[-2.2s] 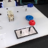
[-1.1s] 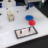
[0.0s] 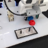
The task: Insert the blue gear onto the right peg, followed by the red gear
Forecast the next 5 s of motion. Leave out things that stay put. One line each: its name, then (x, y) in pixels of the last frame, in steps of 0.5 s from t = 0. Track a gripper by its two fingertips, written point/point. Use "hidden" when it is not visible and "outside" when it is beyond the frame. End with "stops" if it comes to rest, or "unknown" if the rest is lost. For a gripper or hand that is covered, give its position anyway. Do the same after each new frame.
blue gear: (30, 18) (30, 18) (32, 17) (33, 16) (34, 17) (35, 18) (34, 22) (34, 27) (33, 28) (33, 27) (32, 27)
robot gripper: (26, 20)/(37, 18) (27, 20)/(36, 19) (29, 19)/(36, 18) (29, 19)/(37, 17) (30, 20)/(39, 18) (31, 20)/(40, 19) (30, 25)/(40, 23) (29, 30)/(40, 28) (29, 31)/(39, 29) (28, 30)/(38, 28) (27, 30)/(38, 28)

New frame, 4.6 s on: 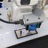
blue gear: (33, 27) (32, 28) (32, 26) (31, 27) (31, 28) (30, 29) (30, 31) stops
robot gripper: (28, 30)/(38, 28) (27, 31)/(37, 28) (27, 29)/(38, 27) (27, 30)/(37, 28) (26, 31)/(36, 29) (26, 32)/(36, 30) (24, 33)/(37, 30) (23, 31)/(38, 28) (24, 25)/(37, 22) (25, 21)/(38, 19) (26, 22)/(38, 20)

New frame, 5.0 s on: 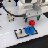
red gear: (32, 23) (32, 23) (32, 23) (32, 23) (33, 22) (35, 20) (35, 21) (34, 24) (32, 26) (32, 27) (31, 26)
robot gripper: (26, 22)/(38, 20) (26, 24)/(37, 22) (26, 24)/(37, 22) (28, 24)/(37, 22) (29, 24)/(36, 22) (31, 22)/(38, 20) (31, 23)/(39, 21) (30, 26)/(38, 25) (28, 28)/(36, 26) (28, 28)/(36, 27) (27, 28)/(35, 26)

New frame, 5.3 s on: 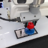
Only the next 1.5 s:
red gear: (31, 26) (30, 27) (30, 28) (30, 29)
robot gripper: (27, 27)/(35, 26) (26, 28)/(35, 26) (25, 29)/(36, 27) (24, 30)/(36, 28)

